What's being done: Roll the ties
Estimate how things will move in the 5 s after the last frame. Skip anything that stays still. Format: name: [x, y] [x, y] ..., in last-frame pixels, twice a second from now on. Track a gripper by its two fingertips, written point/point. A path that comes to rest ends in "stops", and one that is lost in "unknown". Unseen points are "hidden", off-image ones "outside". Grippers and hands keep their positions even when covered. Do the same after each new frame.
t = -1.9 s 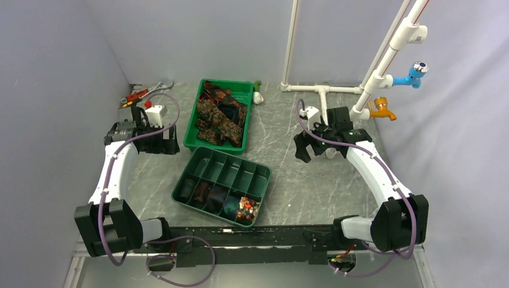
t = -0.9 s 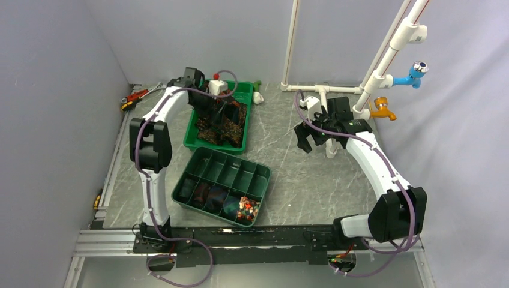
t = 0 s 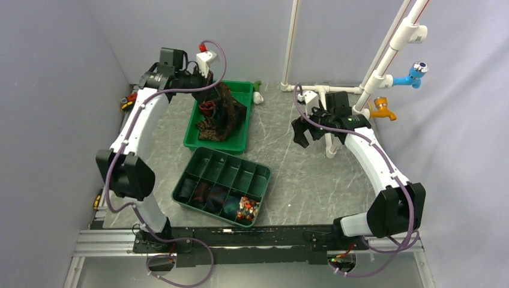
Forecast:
brown patterned tie: [221, 115] [239, 104] [250, 106] [272, 99] [303, 80] [310, 88] [311, 95] [309, 97] [318, 96] [286, 92] [271, 151]
bright green bin with ties: [220, 115] [220, 115] [220, 115] [220, 115] [220, 115] [220, 115] [220, 115] [220, 115] [206, 112] [175, 106] [173, 105]
dark green compartment tray: [222, 186] [222, 186] [222, 186] [222, 186] [221, 186] [211, 185] [174, 186] [146, 187] stops
robot's left gripper: [221, 97]/[221, 97] [233, 76]/[233, 76] [246, 78]/[246, 78] [216, 79]/[223, 90] [246, 136]/[248, 154] [278, 175]/[274, 191] [215, 169]/[215, 185] [248, 127]/[249, 139] [235, 138]/[237, 144] [186, 124]/[194, 133] [192, 112]/[203, 122]
robot's right gripper: [294, 140]/[309, 126] [260, 122]/[274, 105] [242, 103]/[255, 85] [272, 83]/[273, 82] [312, 57]/[313, 56] [319, 70]/[320, 69] [312, 77]/[313, 77] [309, 81]/[310, 81] [321, 78]/[322, 78] [281, 81]/[282, 80] [278, 108]/[298, 94]

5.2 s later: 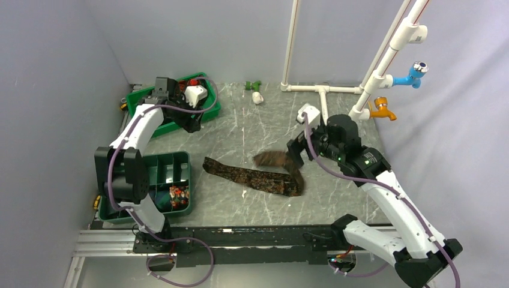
brown patterned tie: [266, 175] [270, 177] [271, 177] [273, 178] [276, 182] stops
robot's left gripper: [189, 119]/[200, 128] [209, 154]/[214, 169] [219, 154]/[219, 171] [214, 162]/[214, 166] [208, 164]/[208, 164] [207, 164]/[207, 168] [232, 141]/[234, 161] [279, 155]/[276, 168] [284, 152]/[280, 164] [286, 161]/[281, 167] [280, 169]/[280, 169]
robot's right gripper: [286, 151]/[304, 133] [280, 163]/[288, 150] [263, 157]/[272, 146] [274, 165]/[274, 165] [326, 199]/[328, 185] [293, 146]/[304, 124] [277, 142]/[290, 136] [291, 97]/[300, 107] [294, 83]/[298, 102] [295, 79]/[297, 97] [297, 108]/[307, 116]

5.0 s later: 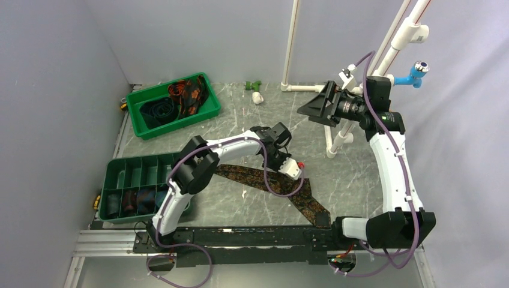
brown patterned tie: [278, 185] [278, 185] [278, 185] [278, 185] [278, 185] [283, 185] [287, 184] stops
dark green compartment tray: [146, 187] [146, 187] [146, 187] [146, 187] [146, 187] [146, 187] [146, 187] [146, 187] [140, 189] [131, 191] [131, 191]
robot's left gripper: [279, 170]/[279, 170] [313, 190]/[312, 192] [250, 154]/[251, 164] [228, 155]/[233, 163] [219, 159]/[226, 166] [213, 161]/[218, 165] [208, 162]/[208, 162] [202, 151]/[209, 159] [188, 182]/[190, 190] [191, 153]/[196, 163] [203, 153]/[207, 164]
robot's right gripper: [299, 109]/[309, 117] [325, 105]/[343, 107] [320, 165]/[330, 156] [312, 197]/[316, 185] [312, 209]/[313, 197] [316, 199]/[316, 199] [347, 192]/[347, 192] [348, 181]/[349, 170] [339, 191]/[340, 181] [337, 203]/[339, 193] [357, 196]/[358, 193]

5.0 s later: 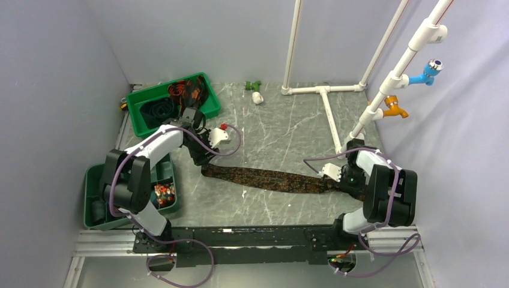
brown patterned tie: [289, 183] [289, 183] [289, 182] [291, 184] [293, 185] [293, 185] [293, 184] [294, 184] [295, 182] [296, 180] [296, 175]
robot's left gripper: [204, 153]/[207, 164] [216, 159]/[216, 175] [213, 164]/[213, 164] [207, 171]/[207, 171] [209, 167]/[207, 180] [214, 157]/[214, 175] [220, 164]/[218, 181] [216, 173]/[215, 183] [216, 174]/[215, 181] [216, 173]/[216, 176] [218, 166]/[218, 166]
robot's right gripper: [358, 195]/[358, 192] [359, 191]/[359, 188] [360, 189]/[360, 189] [362, 191]/[362, 191] [362, 190]/[363, 177] [346, 189]/[346, 179] [321, 193]/[322, 177] [322, 189]/[323, 176] [347, 195]/[349, 182] [354, 189]/[354, 186] [357, 182]/[357, 179]

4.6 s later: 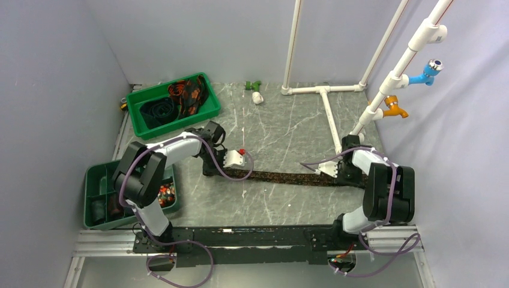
brown patterned tie: [296, 179] [297, 174] [297, 170] stops
robot's left gripper: [217, 171]/[216, 174] [217, 165]/[217, 166] [214, 164]/[214, 165] [214, 165]/[214, 165] [216, 165]/[216, 170] [206, 131]/[214, 152] [211, 140]/[220, 158] [202, 147]/[212, 153] [202, 164]/[210, 164] [196, 166]/[204, 164] [202, 168]/[205, 167]
robot's right gripper: [355, 186]/[356, 183] [357, 181]/[357, 178] [351, 181]/[352, 169] [351, 179]/[351, 176] [356, 171]/[356, 168] [338, 170]/[343, 147] [289, 163]/[290, 141] [285, 175]/[283, 158] [286, 173]/[283, 156] [267, 159]/[269, 144] [249, 154]/[250, 152]

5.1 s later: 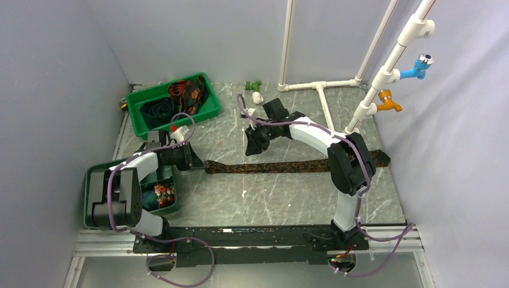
robot's left gripper: [205, 166]/[206, 165] [215, 167]/[215, 167] [221, 162]/[221, 162] [221, 163]/[221, 163] [221, 165]/[221, 165] [216, 164]/[220, 164] [214, 158]/[218, 170] [220, 166]/[219, 182] [222, 166]/[222, 172] stops
robot's right gripper: [246, 154]/[248, 152] [237, 152]/[240, 149] [230, 158]/[234, 156] [222, 161]/[226, 160] [221, 163]/[223, 163] [222, 163]/[222, 163] [227, 167]/[227, 167] stops

